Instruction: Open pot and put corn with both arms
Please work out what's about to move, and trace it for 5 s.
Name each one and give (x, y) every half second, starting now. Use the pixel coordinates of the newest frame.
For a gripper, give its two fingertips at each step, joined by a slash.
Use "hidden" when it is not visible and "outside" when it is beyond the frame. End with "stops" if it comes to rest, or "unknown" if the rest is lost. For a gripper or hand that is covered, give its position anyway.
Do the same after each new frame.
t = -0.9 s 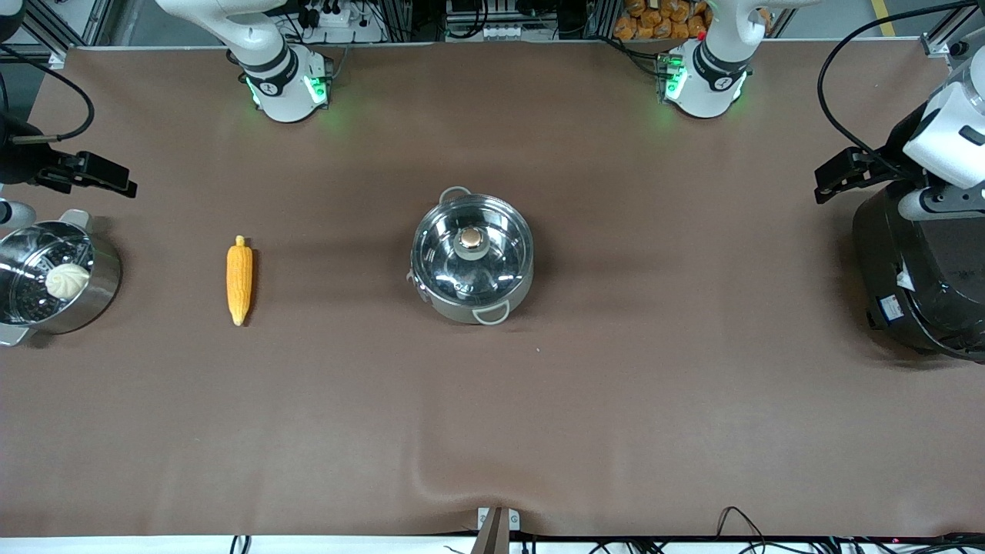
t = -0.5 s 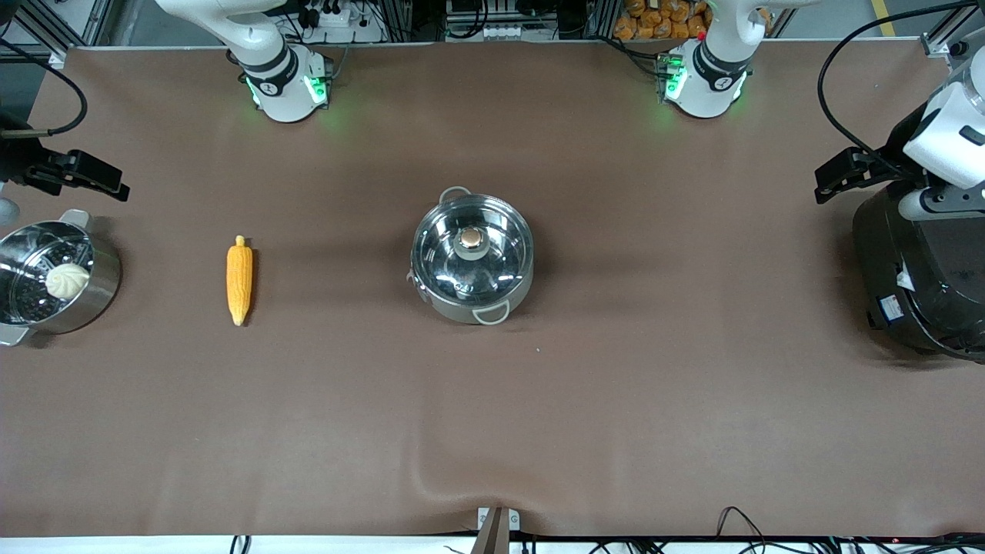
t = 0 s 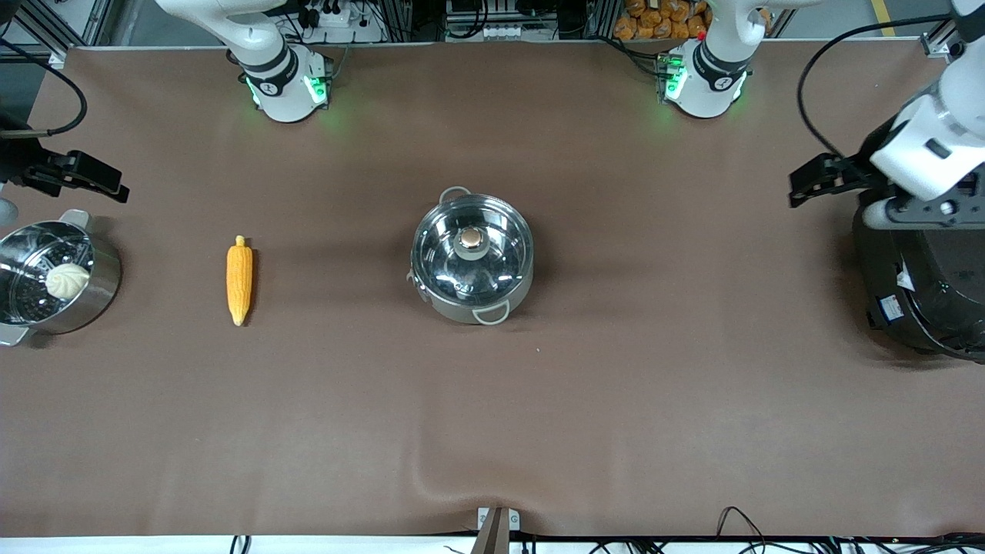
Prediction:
glass pot lid with knob: (471, 248) (471, 248) (471, 248) (471, 248) (471, 248) (471, 248) (482, 247) (521, 246) (561, 245) (677, 266) (716, 276)
robot's left gripper: (794, 202)/(858, 203) (658, 227)/(716, 223) (512, 230)/(563, 221) (462, 235)/(511, 228) (444, 238)/(490, 234) (446, 240)/(487, 236) (455, 242)/(481, 240) (458, 242)/(481, 240) (525, 235)/(553, 230) (669, 257)/(697, 249) (712, 276)/(735, 271)
robot's right gripper: (62, 191)/(124, 196) (67, 207)/(128, 213) (112, 263)/(166, 266) (154, 305)/(203, 301) (185, 303)/(228, 295) (204, 299)/(244, 290) (211, 298)/(250, 287) (215, 293)/(253, 281) (226, 290)/(249, 283) (234, 289)/(248, 285) (221, 290)/(236, 286)

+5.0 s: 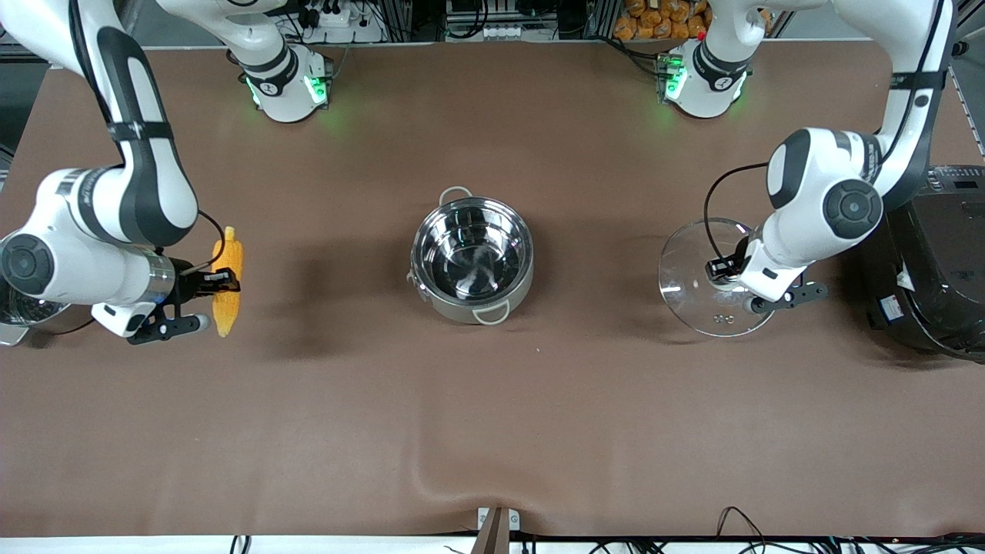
yellow corn cob: (226, 282) (299, 260) (398, 234) (432, 238) (458, 246) (476, 252) stops
robot's left gripper: (713, 276)/(736, 270) (715, 286)/(735, 280) (719, 286)/(741, 280) (768, 294)/(812, 284) (842, 282)/(897, 274) (858, 249)/(918, 241) (870, 225)/(931, 217) (851, 215)/(915, 211) (856, 215)/(920, 211) stops
robot's right gripper: (220, 290)/(236, 286) (284, 271)/(302, 270) (394, 237)/(412, 238) (449, 235)/(465, 237) (461, 242)/(477, 244) (465, 249)/(481, 250) (448, 253)/(490, 257) (381, 262)/(428, 274) (195, 213)/(251, 221) (51, 205)/(114, 205) (27, 201)/(93, 201)

